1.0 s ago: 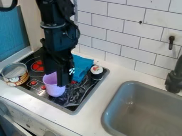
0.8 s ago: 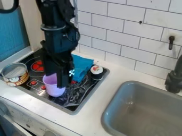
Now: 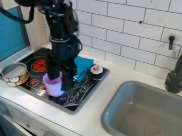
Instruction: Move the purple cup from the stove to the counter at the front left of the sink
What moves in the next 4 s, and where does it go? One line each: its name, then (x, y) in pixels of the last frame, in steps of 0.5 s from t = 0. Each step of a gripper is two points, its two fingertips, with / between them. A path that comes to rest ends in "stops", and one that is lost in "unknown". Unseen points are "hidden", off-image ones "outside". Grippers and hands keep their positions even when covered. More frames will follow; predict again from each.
purple cup: (54, 84) (54, 84) (55, 83) (55, 83) (57, 81) (71, 98) (86, 117) (83, 116) (80, 115)
black robot gripper: (53, 80)/(65, 91) (54, 81)/(67, 91) (55, 84)/(69, 95) (58, 86)/(63, 91) (58, 84)/(61, 89) (72, 104)/(75, 109) (86, 125)/(89, 130) (83, 115)/(88, 125) (79, 106)/(88, 119)

